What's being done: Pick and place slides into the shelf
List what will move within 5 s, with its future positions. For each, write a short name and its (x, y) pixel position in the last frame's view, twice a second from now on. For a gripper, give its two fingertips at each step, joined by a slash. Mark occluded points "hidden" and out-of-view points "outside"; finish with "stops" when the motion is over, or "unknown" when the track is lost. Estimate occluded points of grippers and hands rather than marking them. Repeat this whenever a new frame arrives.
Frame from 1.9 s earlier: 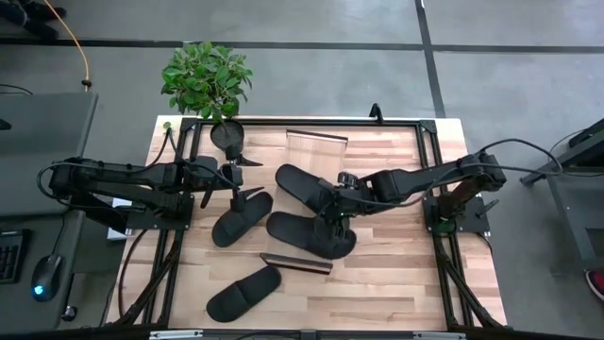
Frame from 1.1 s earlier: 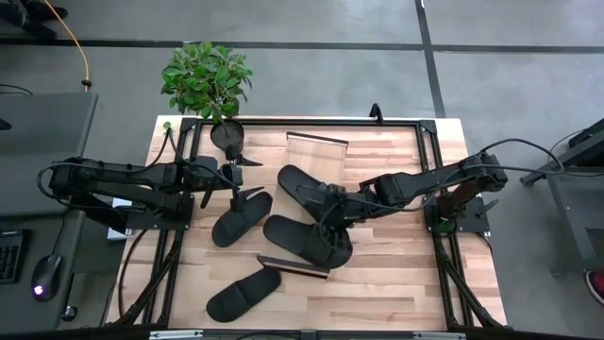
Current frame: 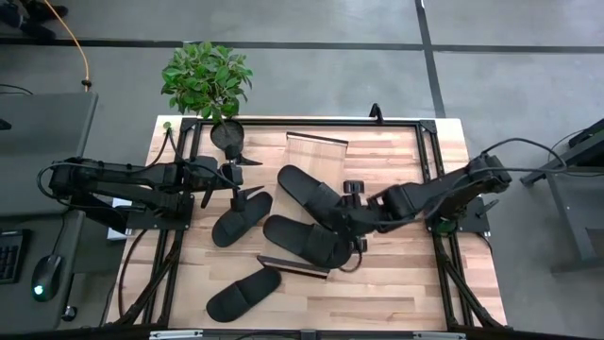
robot's right gripper: (338, 224)/(337, 210) (339, 240)/(338, 227) (336, 242)/(336, 230) (334, 245)/(334, 234) (334, 245)/(334, 239) (332, 242)/(332, 236) (332, 240)/(332, 239) (330, 241)/(330, 241) (333, 243)/(333, 243) (325, 240)/(325, 240) (337, 237)/(337, 237)

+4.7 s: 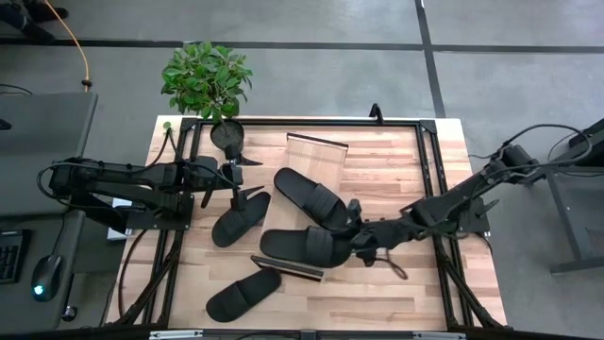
black slide sandal: (311, 199) (310, 199) (309, 199) (307, 200) (306, 201) (304, 201) (301, 202) (297, 202) stops
black slide sandal: (306, 246) (305, 248) (303, 249) (298, 250) (293, 251) (288, 251) (282, 251) (272, 249) stops
small wooden shelf: (303, 206) (302, 206) (301, 207) (299, 207) (297, 207) (295, 207) (293, 207) (289, 207) stops
robot's right gripper: (332, 237)/(332, 237) (334, 238)/(334, 238) (329, 241)/(329, 241) (323, 243)/(323, 243) (319, 243)/(319, 243) (312, 241)/(312, 241) (307, 240)/(307, 240) (297, 243)/(297, 243) (295, 248)/(294, 244) (300, 236)/(298, 226) (310, 225)/(310, 214)

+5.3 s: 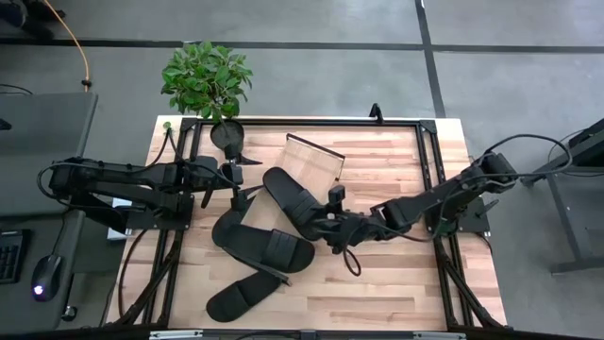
robot's right gripper: (312, 220)/(311, 209) (314, 216)/(313, 206) (313, 212)/(313, 212) (313, 214)/(313, 214) (313, 216)/(313, 216) (315, 219)/(314, 216) (316, 217)/(314, 207) (318, 218)/(316, 205) (323, 232)/(322, 219) stops

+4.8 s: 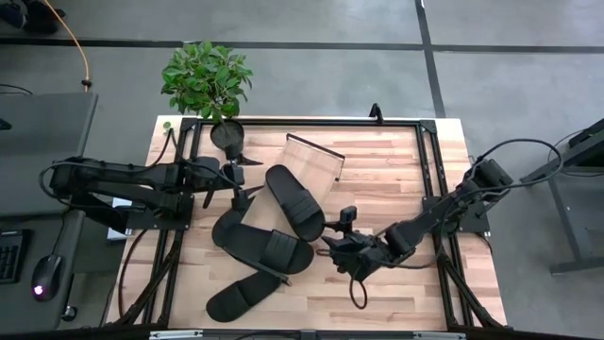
black slide sandal: (295, 203) (295, 203) (297, 201) (299, 199) (301, 197) (300, 194) (300, 192) (299, 189) (287, 199) stops
robot's left gripper: (263, 165)/(266, 185) (268, 165)/(270, 185) (263, 159)/(267, 179) (261, 158)/(265, 178) (261, 158)/(265, 178) (261, 158)/(265, 178) (261, 157)/(265, 178) (256, 154)/(261, 174) (263, 164)/(264, 185) (265, 168)/(265, 190) (265, 177)/(265, 184)
robot's right gripper: (321, 236)/(322, 224) (320, 234)/(321, 222) (319, 235)/(319, 224) (316, 232)/(317, 224) (317, 227)/(317, 226) (323, 218)/(323, 217) (321, 219)/(320, 218) (325, 211)/(325, 211) (319, 219)/(319, 218) (318, 219)/(318, 218) (319, 213)/(319, 211)

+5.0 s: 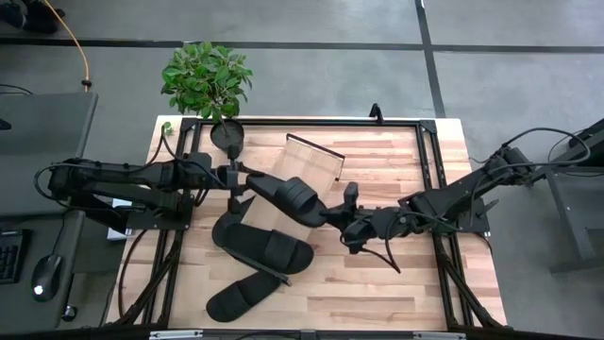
black slide sandal: (287, 198) (285, 172) (279, 166) stops
black slide sandal: (268, 248) (268, 248) (268, 248) (268, 248) (268, 248) (268, 248) (268, 248) (268, 248) (270, 247) (276, 246) (301, 247)
small wooden shelf: (287, 207) (287, 207) (287, 207) (287, 207) (287, 207) (287, 207) (287, 207) (287, 207) (288, 205) (292, 204) (305, 206)
robot's left gripper: (265, 177)/(265, 184) (258, 176)/(258, 181) (250, 175)/(250, 179) stops
robot's right gripper: (319, 213)/(319, 211) (329, 176)/(332, 162) (330, 161)/(333, 145) (327, 154)/(331, 141) (316, 148)/(319, 136) (313, 147)/(315, 135) (315, 149)/(315, 138) (315, 148)/(315, 139) stops

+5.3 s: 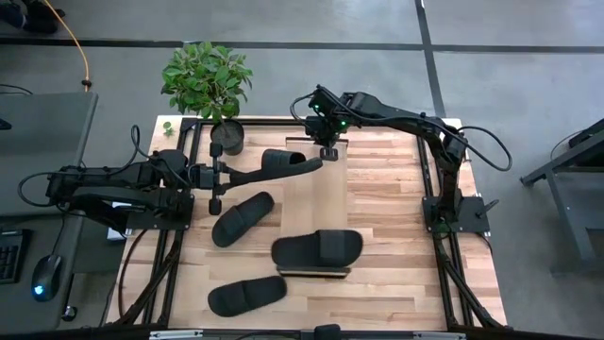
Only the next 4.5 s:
black slide sandal: (277, 168) (277, 168) (277, 168) (277, 168) (277, 167) (278, 162) (280, 159) (285, 169) (289, 183) (296, 189)
robot's left gripper: (249, 176)/(249, 181) (249, 176)/(249, 181) (249, 176)/(249, 181) (249, 176)/(249, 181) (249, 176)/(249, 181) (249, 169)/(249, 174) (249, 165)/(249, 170) (253, 169)/(253, 173) (257, 178)/(257, 182) (265, 180)/(264, 184)
robot's right gripper: (314, 145)/(314, 143) (311, 143)/(311, 141) (310, 139)/(310, 138) (310, 138)/(311, 137) (311, 137)/(312, 129) (318, 122)/(320, 108) (321, 105)/(327, 91) (330, 113)/(337, 100) (328, 117)/(334, 104) (325, 123)/(330, 109)

